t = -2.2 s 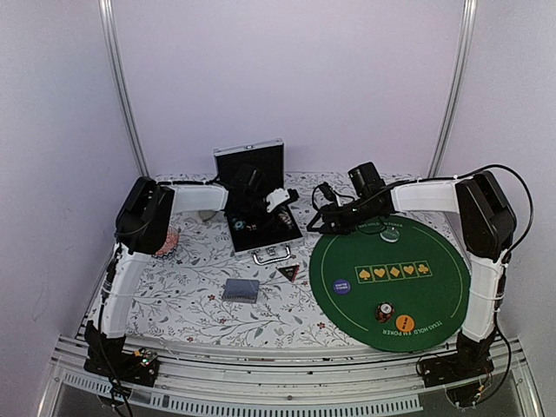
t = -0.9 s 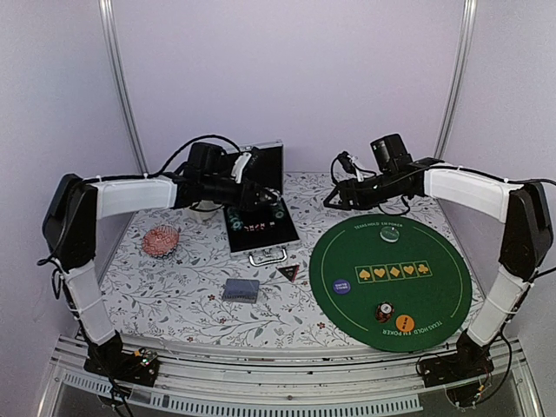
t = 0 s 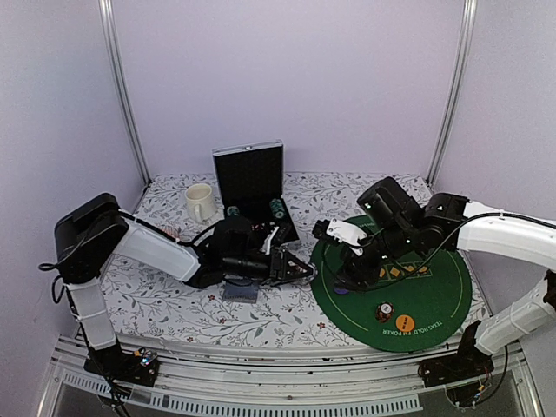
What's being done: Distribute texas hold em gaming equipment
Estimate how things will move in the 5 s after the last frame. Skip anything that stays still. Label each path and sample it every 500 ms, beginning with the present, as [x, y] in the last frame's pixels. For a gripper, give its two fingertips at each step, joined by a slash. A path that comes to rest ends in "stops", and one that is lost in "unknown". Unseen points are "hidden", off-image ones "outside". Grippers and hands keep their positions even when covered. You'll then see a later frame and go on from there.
stack of black, white and red poker chips: [310, 272] [317, 281] [318, 287] hidden hidden hidden hidden hidden hidden hidden hidden
robot's left gripper: [304, 276]/[312, 272] [322, 286]/[330, 280] [322, 287]/[330, 280] [322, 288]/[330, 281] [322, 288]/[329, 282] [321, 288]/[329, 281] [320, 288]/[328, 281] [320, 288]/[327, 281] [320, 288]/[327, 281] [317, 286]/[326, 279] [312, 282]/[324, 271]
robot's right gripper: [330, 284]/[340, 257] [326, 299]/[327, 265] [321, 301]/[321, 273] [316, 296]/[316, 277] [318, 296]/[318, 282] [319, 299]/[319, 280] [321, 298]/[322, 281] [320, 299]/[321, 283] [319, 297]/[320, 284] [319, 296]/[320, 284] [316, 289]/[317, 277]

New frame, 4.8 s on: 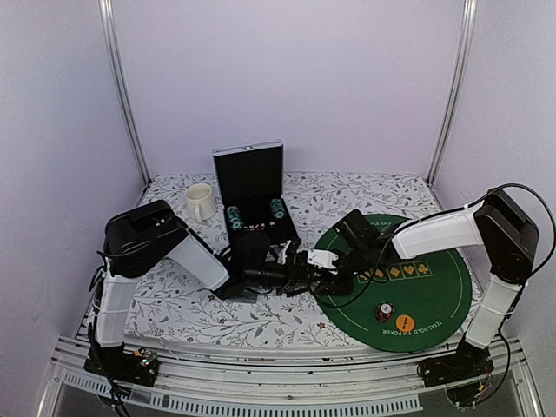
robot's left gripper: [314, 284]/[325, 274] [308, 279]/[323, 267] [302, 278]/[316, 267] [293, 276]/[308, 266] [278, 237]/[293, 230] [241, 216]/[259, 210] [227, 216]/[247, 213] stops
robot's right gripper: [317, 292]/[318, 279] [316, 285]/[317, 272] [327, 291]/[329, 278] [329, 292]/[331, 280] [330, 291]/[332, 279] [319, 291]/[320, 278] [315, 292]/[317, 280] [317, 295]/[318, 283] [315, 295]/[316, 282] [313, 297]/[315, 278] [311, 297]/[313, 279]

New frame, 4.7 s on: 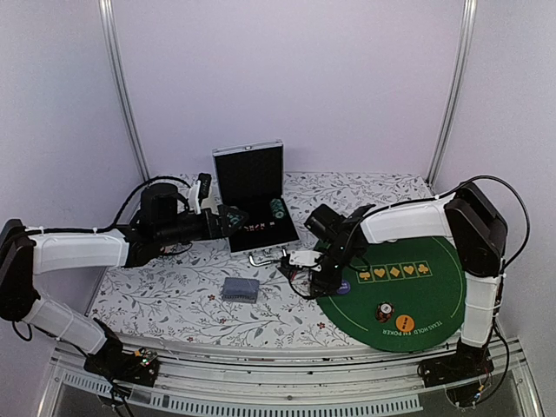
black and white poker chip: hidden hidden hidden hidden [315, 278] [315, 278] [315, 278] [315, 278] [315, 278] [315, 278] [319, 267]
robot's left gripper: [227, 220]/[247, 216] [226, 221]/[246, 217] [225, 221]/[246, 217] [225, 221]/[245, 217] [224, 221]/[245, 219] [212, 206]/[236, 210] [209, 209]/[234, 214] stops
robot's right gripper: [312, 297]/[314, 278] [312, 295]/[313, 280] [312, 295]/[314, 278] [310, 294]/[314, 272] [305, 264]/[313, 229] [334, 181]/[353, 172] [326, 286]/[344, 279] [319, 295]/[332, 291] [320, 292]/[328, 289] [327, 288]/[328, 288] [340, 277]/[341, 277]

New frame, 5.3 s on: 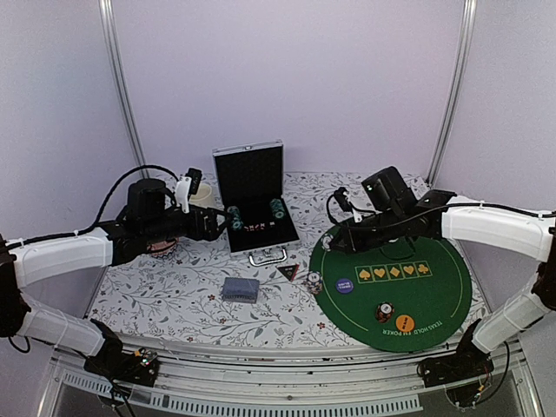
black and white poker chip: [328, 242] [317, 257] [316, 266] [315, 273] [315, 275] [315, 276] [315, 277] [315, 277] [315, 277] hidden hidden
robot's left gripper: [207, 212]/[232, 217] [208, 213]/[233, 219] [210, 216]/[234, 222] [210, 217]/[234, 223] [210, 217]/[234, 223] [210, 218]/[234, 225] [211, 218]/[235, 226] stops
robot's right gripper: [330, 247]/[331, 247] [320, 259]/[321, 259] [321, 271]/[321, 271] [321, 275]/[321, 276] [321, 277]/[321, 278] [322, 277]/[326, 279] [316, 271]/[337, 277] [301, 270]/[333, 263] [298, 280]/[329, 268] [303, 291]/[330, 278] [307, 291]/[329, 279]

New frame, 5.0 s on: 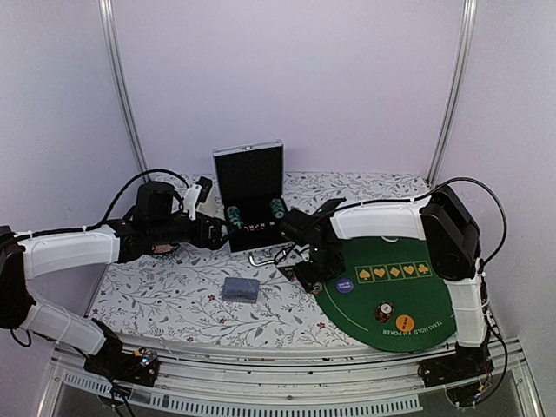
robot's left gripper: [214, 221]/[237, 229] [213, 221]/[237, 229] [213, 222]/[237, 230] [213, 222]/[237, 230] [213, 223]/[237, 231] [213, 223]/[237, 231] [213, 223]/[236, 231] [213, 223]/[236, 231] [200, 211]/[226, 220] [157, 203]/[187, 206] [146, 211]/[176, 214]
robot's right gripper: [307, 291]/[329, 279] [309, 290]/[325, 281] [313, 289]/[326, 282] [310, 290]/[333, 278] [305, 292]/[335, 276] [307, 281]/[331, 270] [312, 279]/[327, 272] [303, 281]/[334, 266] [311, 219]/[347, 205] [359, 199]/[392, 195] [371, 206]/[402, 209]

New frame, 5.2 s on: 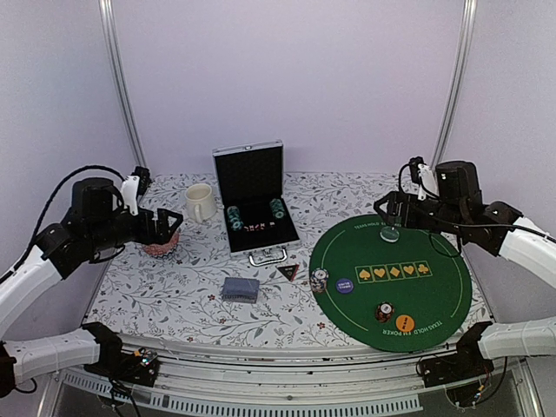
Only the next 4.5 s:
robot's left gripper: [153, 215]/[182, 219] [197, 228]/[218, 234] [233, 229]/[244, 251] [233, 257]/[232, 291] [237, 265]/[235, 298] [244, 273]/[241, 303] [244, 275]/[241, 304] [242, 275]/[240, 305] [245, 277]/[242, 304] [244, 282]/[242, 303]
robot's right gripper: [374, 206]/[403, 210] [362, 202]/[390, 205] [352, 190]/[379, 189] [345, 199]/[372, 197] [343, 207]/[369, 204] [341, 213]/[367, 209] [341, 214]/[367, 210] stops

